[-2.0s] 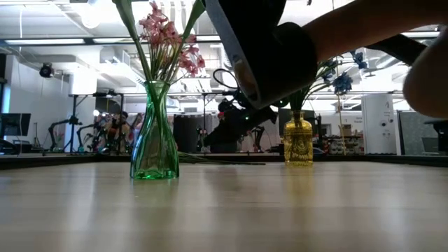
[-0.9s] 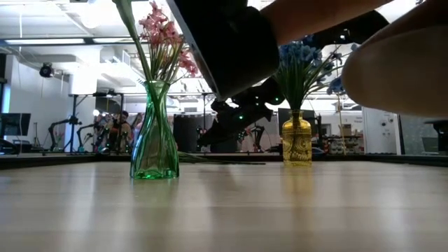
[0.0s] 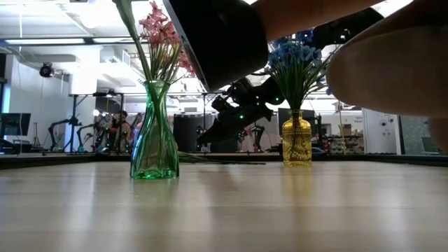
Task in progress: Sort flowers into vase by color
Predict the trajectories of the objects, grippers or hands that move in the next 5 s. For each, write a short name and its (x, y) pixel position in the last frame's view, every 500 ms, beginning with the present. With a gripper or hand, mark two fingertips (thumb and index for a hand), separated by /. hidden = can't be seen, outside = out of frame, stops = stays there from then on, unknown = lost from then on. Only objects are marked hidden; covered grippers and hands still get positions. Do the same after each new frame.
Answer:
human hand: (331, 74)/(202, 56) (323, 73)/(198, 53) (318, 72)/(196, 50) (330, 78)/(210, 58) (342, 84)/(224, 67) (401, 92)/(245, 88) (445, 98)/(262, 106) outside outside outside outside
robot's right gripper: (198, 139)/(198, 141) (197, 138)/(198, 140) (197, 138)/(198, 139) (197, 138)/(198, 140) (199, 139)/(201, 141) (202, 144)/(205, 147) (204, 149)/(207, 154) (204, 158)/(208, 160) stops

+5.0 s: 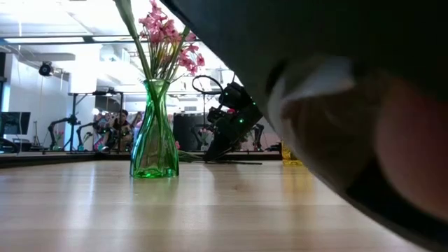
pink artificial flower sprig: (184, 155) (181, 155) (161, 150) (167, 152) (176, 156) stops
robot's right gripper: (204, 160)/(205, 160) (204, 160)/(205, 160) (199, 148)/(199, 148) (206, 153)/(207, 153) (213, 158)/(214, 159) (211, 156)/(213, 156) (209, 157)/(212, 157) (215, 162)/(216, 161) (227, 165)/(228, 164) (217, 151)/(219, 151) (210, 159)/(211, 158)

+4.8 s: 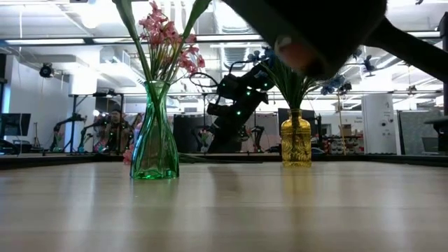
pink artificial flower sprig: (176, 156) (176, 156) (176, 156) (178, 156) (180, 135) (183, 113) (178, 83) (196, 53) hidden hidden hidden
robot's right gripper: (210, 152)/(212, 151) (211, 159)/(213, 159) (218, 165)/(218, 164) (221, 165)/(221, 165) (214, 145)/(214, 145) (210, 121)/(210, 121) (211, 93)/(211, 93) (220, 63)/(220, 63) (231, 1)/(231, 1) outside outside

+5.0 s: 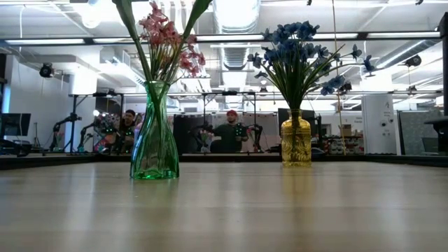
robot's left gripper: outside outside outside outside outside outside outside outside outside outside (132, 26)/(132, 26)

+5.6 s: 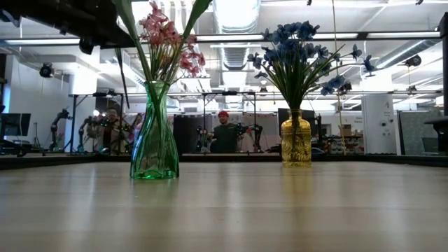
pink artificial flower sprig: (115, 27) (118, 22) (121, 24) (125, 19) (134, 21) (141, 27) (143, 30) (143, 31) (141, 38) (141, 42) (141, 45)
robot's left gripper: (137, 46)/(137, 46) (140, 40)/(140, 40) (141, 41)/(141, 41) (143, 36)/(143, 36) (154, 29)/(154, 29) (161, 46)/(161, 46) (159, 50)/(159, 50) (159, 50)/(159, 50) (157, 64)/(157, 64) (157, 65)/(157, 65) (157, 69)/(157, 69)

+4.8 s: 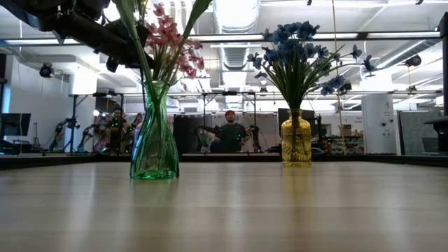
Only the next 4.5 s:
pink artificial flower sprig: (141, 44) (141, 46) (149, 50) (156, 52) (156, 54) (155, 57) (155, 60) (155, 61) (155, 61) (161, 64)
purple ribbed glass vase: (148, 140) (148, 140) (145, 140) (143, 140) (143, 140) (139, 140) stops
robot's left gripper: (157, 67)/(157, 67) (156, 70)/(156, 70) (160, 79)/(160, 79) (161, 85)/(161, 85) (161, 84)/(161, 84) (158, 87)/(158, 87) (156, 91)/(156, 91) stops

